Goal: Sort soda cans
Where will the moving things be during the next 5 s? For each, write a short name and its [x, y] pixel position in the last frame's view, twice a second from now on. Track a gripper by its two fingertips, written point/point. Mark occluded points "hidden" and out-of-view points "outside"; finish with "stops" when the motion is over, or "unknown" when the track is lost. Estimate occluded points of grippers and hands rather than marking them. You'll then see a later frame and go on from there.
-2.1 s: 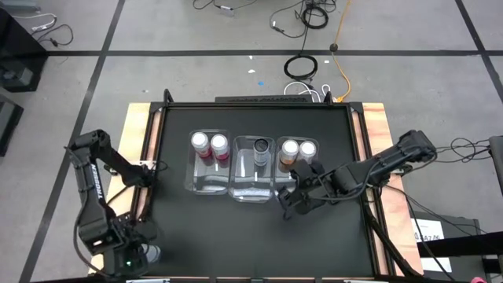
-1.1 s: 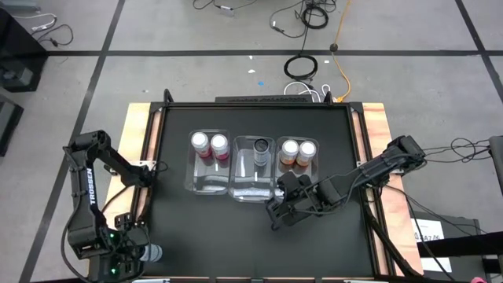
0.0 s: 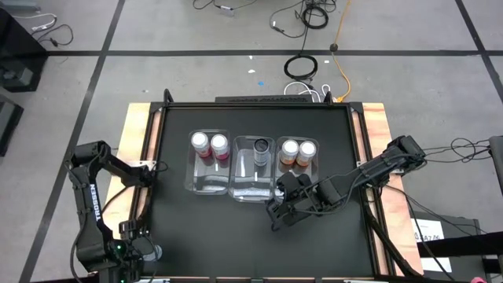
silver can with dark top: [148, 254] [153, 251] [181, 237] [220, 205] [245, 173] [247, 164] [247, 153] stops
robot's left gripper: [141, 244]/[141, 261] [146, 241]/[150, 258] [170, 229]/[178, 243] [214, 198]/[222, 210] [232, 163]/[240, 173] [238, 154]/[243, 165] [242, 143]/[244, 156] [245, 138]/[246, 152] stops
robot's right gripper: [265, 200]/[281, 187] [273, 198]/[286, 182] [300, 201]/[311, 182] [322, 213]/[329, 190] [330, 221]/[338, 200] [330, 213]/[343, 195] [329, 202]/[343, 186] [326, 197]/[341, 182] stops

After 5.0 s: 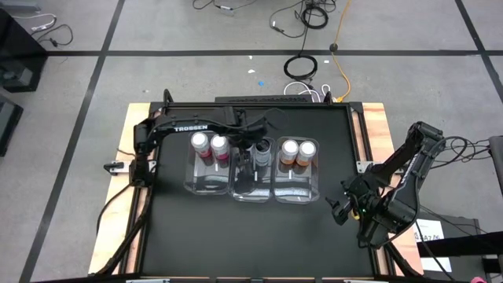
robot's left gripper: [242, 139]/[245, 155] [233, 137]/[237, 153] [241, 136]/[245, 154] [246, 160]/[247, 179] [267, 184]/[264, 203] [241, 180]/[237, 198] [215, 167]/[210, 184] [208, 165]/[204, 182] [200, 160]/[195, 178] [198, 155]/[195, 171] [198, 161]/[195, 178]
robot's right gripper: [326, 197]/[341, 182] [325, 201]/[339, 184] [326, 212]/[336, 192] [316, 192]/[327, 173] [305, 183]/[315, 163] [310, 191]/[312, 171] [318, 174]/[320, 155] [318, 173]/[320, 154] [318, 176]/[320, 157] [320, 177]/[321, 158] [323, 177]/[322, 158]

